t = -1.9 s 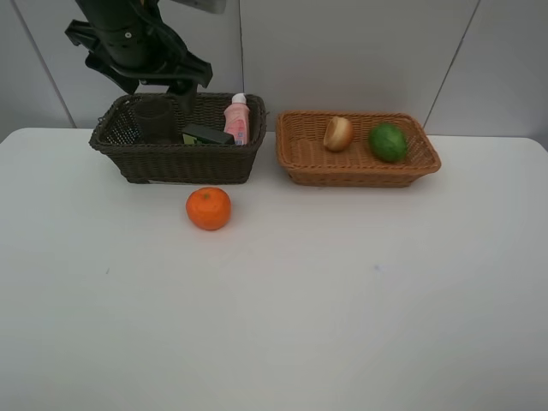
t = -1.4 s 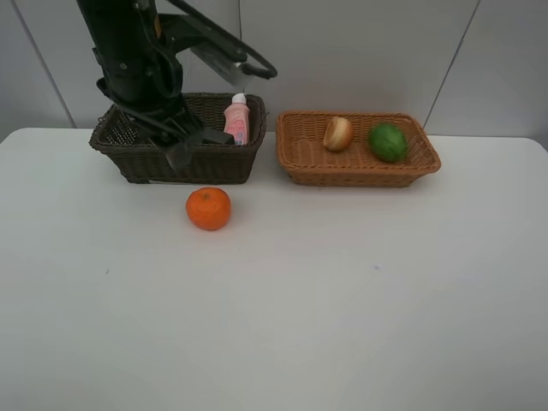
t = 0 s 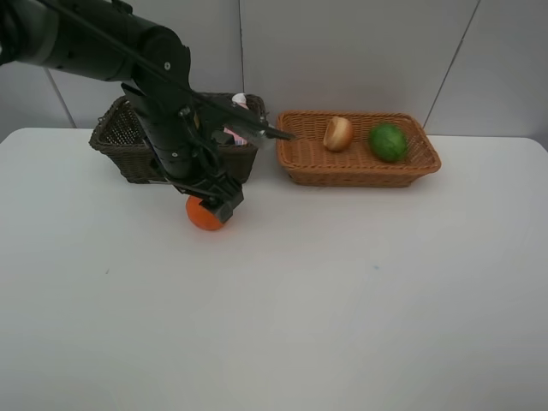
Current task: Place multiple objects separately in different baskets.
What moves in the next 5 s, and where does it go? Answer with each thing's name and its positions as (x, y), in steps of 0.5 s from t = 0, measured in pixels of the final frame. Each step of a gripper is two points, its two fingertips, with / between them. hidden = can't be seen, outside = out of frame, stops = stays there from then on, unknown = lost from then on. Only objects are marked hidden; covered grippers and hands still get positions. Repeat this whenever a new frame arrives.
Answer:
orange fruit: (208, 208) (208, 208) (208, 208) (208, 208) (208, 208) (208, 208) (209, 208) (210, 208) (212, 210) (219, 207) (254, 166)
gripper: (183, 193)/(223, 223) (167, 203)/(220, 214) (175, 200)/(227, 211) (178, 197)/(229, 208) (179, 201)/(229, 212) (183, 205)/(232, 217) (185, 209)/(233, 222) (187, 212)/(234, 226) (190, 213)/(234, 228) (196, 209)/(241, 225) (236, 167)/(276, 182)

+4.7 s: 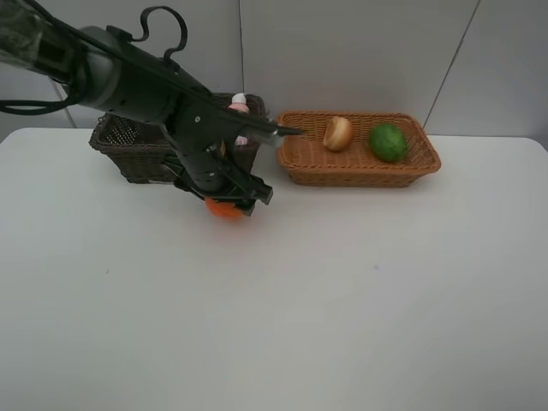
orange fruit: (226, 197) (270, 148) (305, 82) (308, 101) (309, 122) (307, 144) stops
gripper: (204, 199)/(249, 215) (255, 149)/(291, 163) (291, 86)/(328, 99) (294, 107)/(330, 119) (295, 124)/(332, 135) (293, 128)/(333, 138) (292, 127)/(333, 138) (271, 120)/(314, 134) (179, 94)/(233, 117) (92, 150)/(145, 171) outside

